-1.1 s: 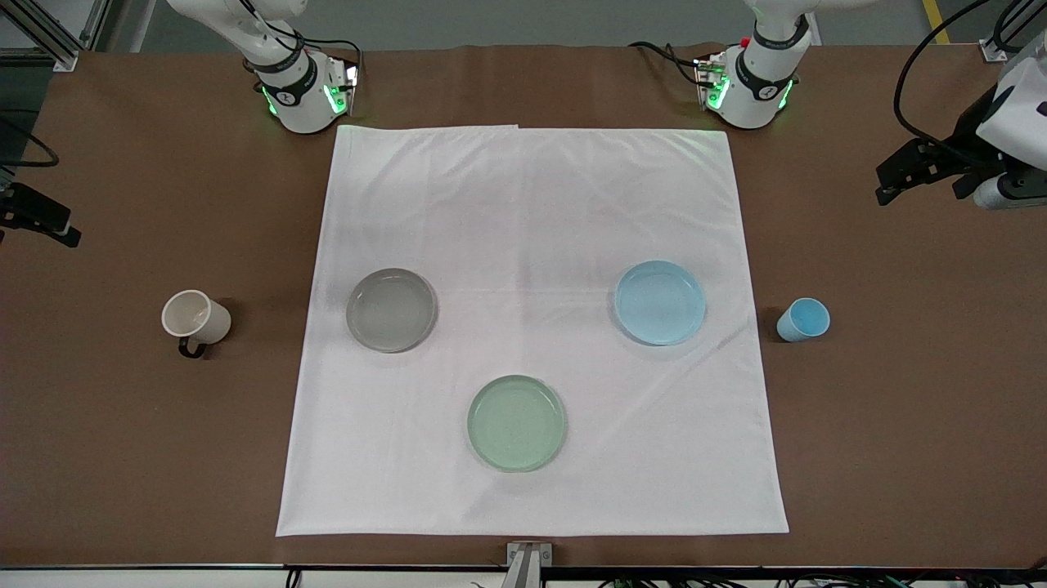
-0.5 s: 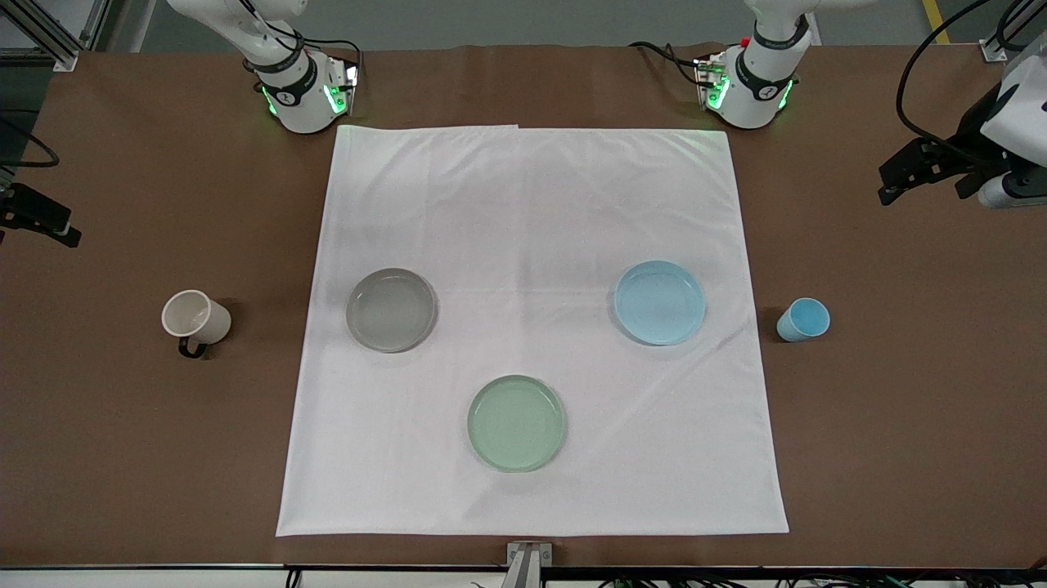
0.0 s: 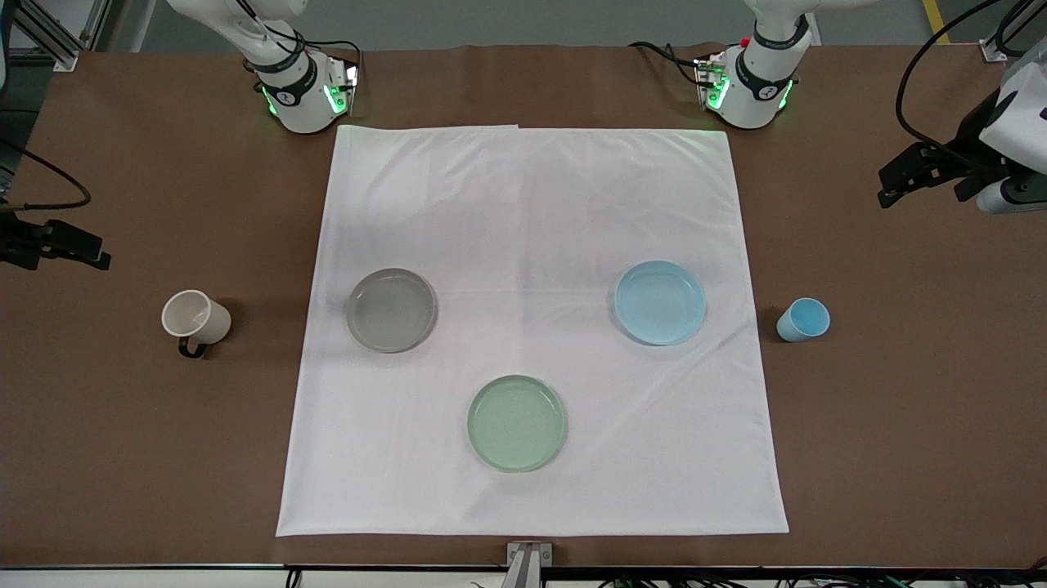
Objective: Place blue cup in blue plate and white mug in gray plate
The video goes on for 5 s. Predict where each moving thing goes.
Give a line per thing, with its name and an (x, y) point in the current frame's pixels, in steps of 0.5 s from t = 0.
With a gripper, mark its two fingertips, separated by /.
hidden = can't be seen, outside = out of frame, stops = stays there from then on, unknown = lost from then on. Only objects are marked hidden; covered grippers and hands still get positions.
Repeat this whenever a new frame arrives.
blue cup: (803, 320) (803, 320) (803, 320) (803, 320) (803, 320) (799, 320) (750, 312) (683, 296) (671, 297) stops
white mug with black handle: (196, 320) (196, 320) (196, 320) (196, 320) (196, 320) (196, 320) (195, 320) (190, 317) (205, 305) (284, 289) (348, 290)
robot's left gripper: (883, 202)/(953, 197) (867, 238)/(929, 231) (827, 291)/(877, 283) (812, 308)/(854, 300) (808, 314)/(836, 309) (816, 319)/(817, 319) (767, 309)/(768, 309) (690, 292)/(691, 292) (676, 300)/(690, 296) (720, 323)/(767, 307) (846, 302)/(910, 290)
robot's right gripper: (39, 263)/(104, 262) (104, 320)/(158, 322) (156, 349)/(202, 349) (157, 360)/(202, 356) (168, 355)/(204, 352) (171, 353)/(196, 351) (177, 351)/(193, 350) (181, 352)/(190, 351) (184, 335)/(194, 334) (274, 322)/(285, 322) (351, 321)/(361, 321)

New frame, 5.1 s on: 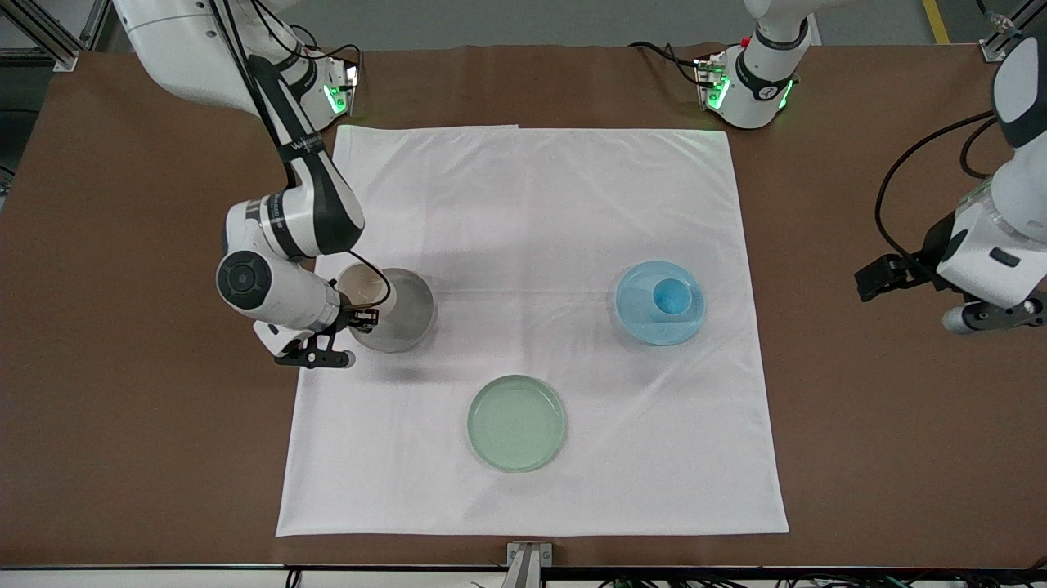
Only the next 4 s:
robot's left gripper: (866, 292)/(934, 283) (907, 222)/(978, 220) (874, 208)/(943, 208) (870, 205)/(939, 205) (870, 203)/(939, 204) (872, 206)/(942, 207) (869, 211)/(940, 212) (865, 211)/(936, 212) (863, 217)/(932, 219)
robot's right gripper: (358, 324)/(368, 324) (373, 327)/(382, 327) (375, 329)/(383, 329) (344, 302)/(382, 303) (193, 226)/(246, 230) (122, 229)/(176, 232) (45, 233)/(109, 235) (39, 238)/(104, 241) (31, 237)/(98, 240)

